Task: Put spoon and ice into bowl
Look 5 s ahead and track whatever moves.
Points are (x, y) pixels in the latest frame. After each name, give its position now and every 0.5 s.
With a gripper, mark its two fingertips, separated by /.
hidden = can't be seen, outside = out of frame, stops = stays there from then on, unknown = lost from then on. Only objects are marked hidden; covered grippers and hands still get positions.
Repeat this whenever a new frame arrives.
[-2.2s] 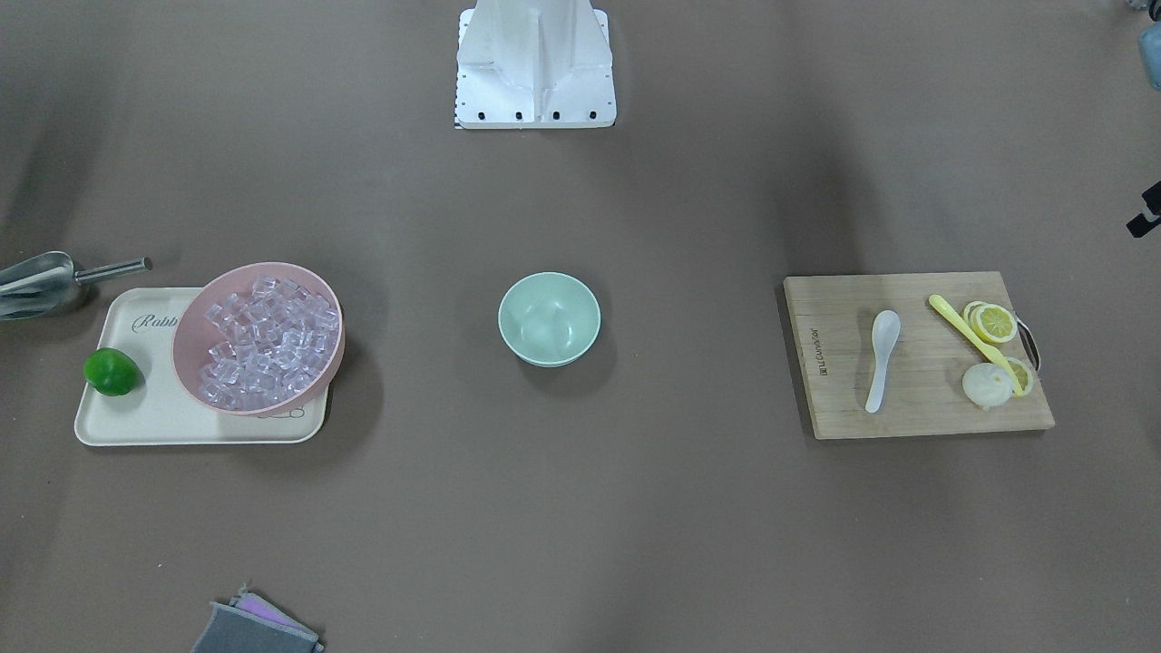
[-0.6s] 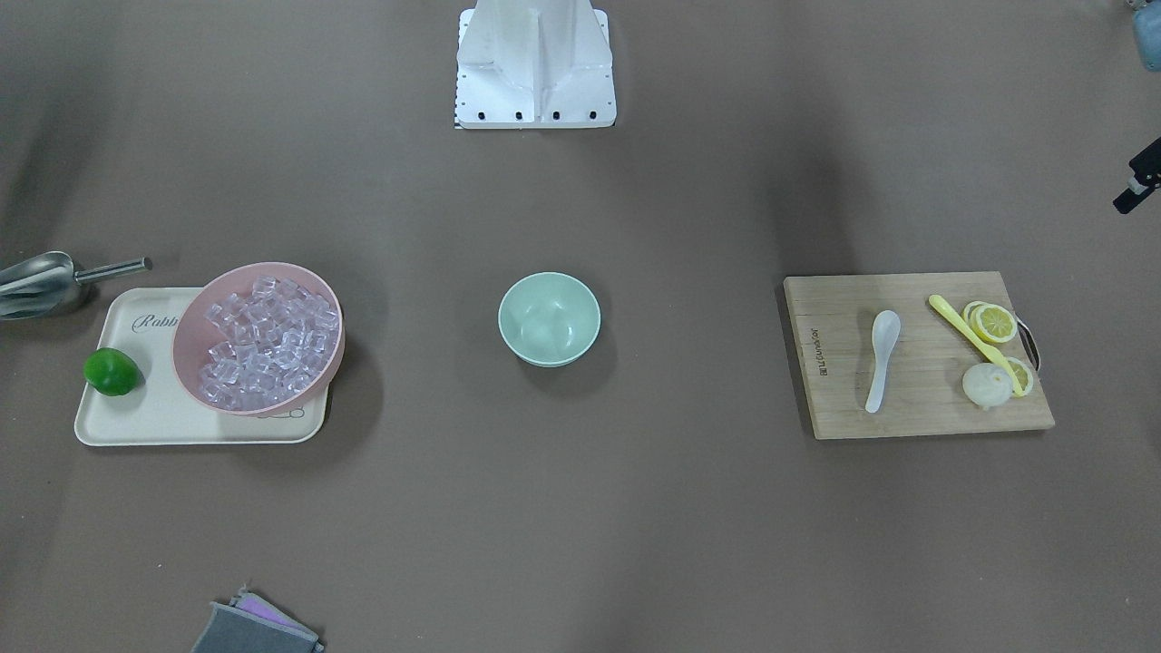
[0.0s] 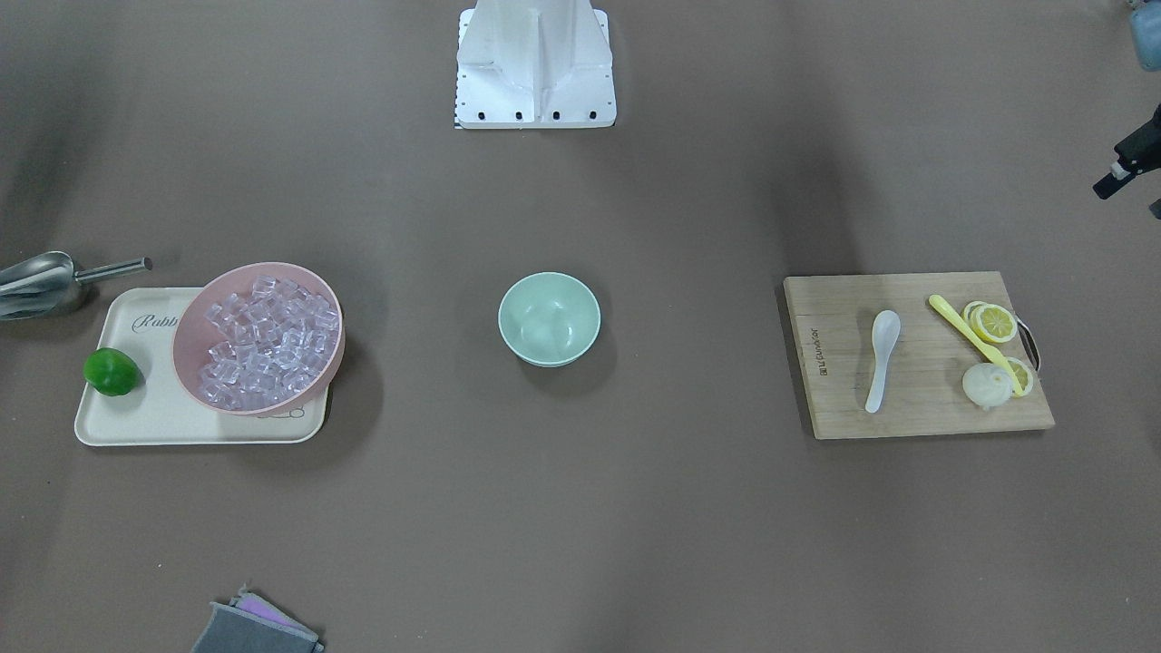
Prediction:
white ceramic spoon: (882, 355) (882, 355) (882, 355) (882, 355) (882, 355) (870, 358) (858, 360) (841, 362) (673, 331) (550, 312) (544, 324)
robot's left gripper: (1154, 216)/(1101, 197) (1117, 248)/(1060, 230) (1014, 308)/(957, 291) (940, 354)/(891, 337) (909, 371)/(863, 354) (899, 375)/(863, 362) (886, 373)/(873, 368) (841, 367)/(829, 363) (650, 334)/(639, 330) (545, 303)/(534, 299) (540, 304)/(528, 300)
robot's right gripper: outside outside outside (85, 274)/(25, 292) (124, 281)/(63, 297) (131, 282)/(69, 298) (134, 281)/(73, 298) (140, 278)/(79, 295) (195, 285)/(132, 301) (241, 291)/(179, 306) (244, 291)/(181, 305)

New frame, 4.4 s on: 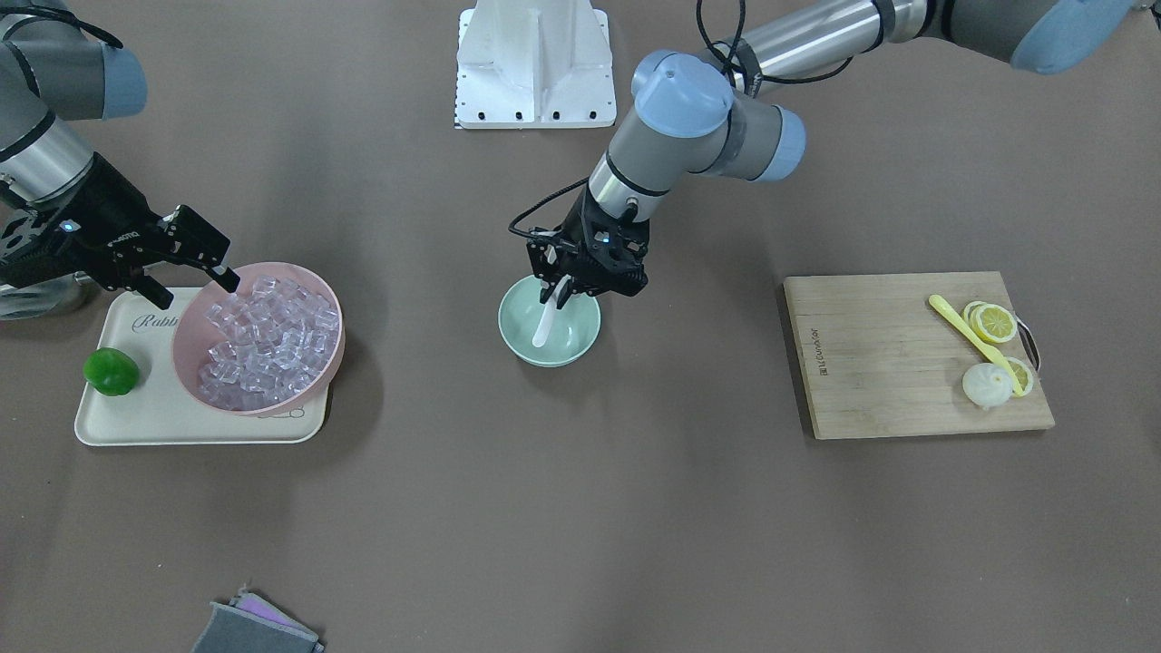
white ceramic spoon: (551, 308) (546, 321) (541, 333) stops
robot's left gripper: (557, 306)/(546, 302) (540, 303)/(528, 299) (548, 311)/(517, 300) (566, 318)/(501, 295) (571, 321)/(506, 299) (574, 324)/(509, 302) (579, 325)/(515, 303) (581, 325)/(517, 304) (586, 328)/(521, 307) stops
robot's right gripper: (235, 290)/(173, 305) (243, 291)/(181, 306) (254, 293)/(193, 306) (274, 308)/(217, 318) (280, 342)/(229, 345) (270, 350)/(223, 352) (266, 355)/(220, 355) (262, 359)/(236, 358) (258, 358)/(244, 358) (252, 361)/(238, 360) (251, 338)/(237, 338)

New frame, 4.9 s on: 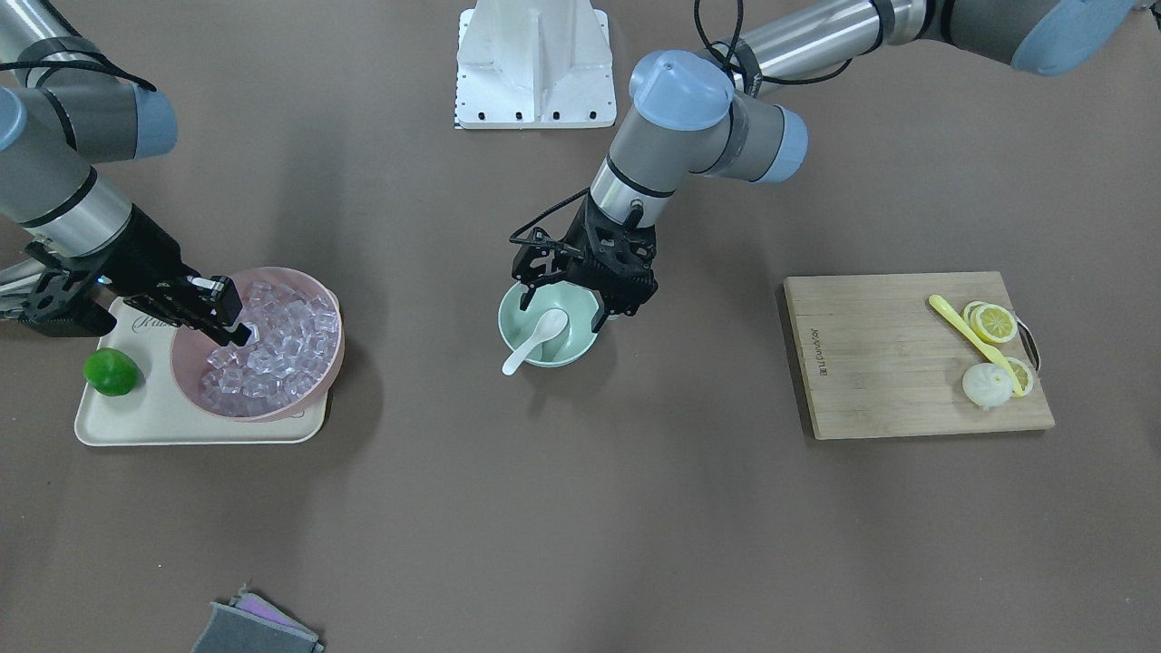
clear ice cube: (238, 341) (359, 322) (481, 304) (530, 299) (545, 301) (559, 303) stops
robot's left gripper: (591, 329)/(526, 308) (687, 337)/(622, 309) (877, 343)/(811, 309) (911, 342)/(844, 308) (950, 347)/(882, 316) (1149, 323)/(1072, 297) outside outside outside outside outside
robot's right gripper: (247, 342)/(233, 342) (356, 314)/(341, 313) (498, 298)/(483, 296) (560, 297)/(525, 293) (487, 289)/(423, 285) (228, 324)/(155, 325) outside outside outside outside outside

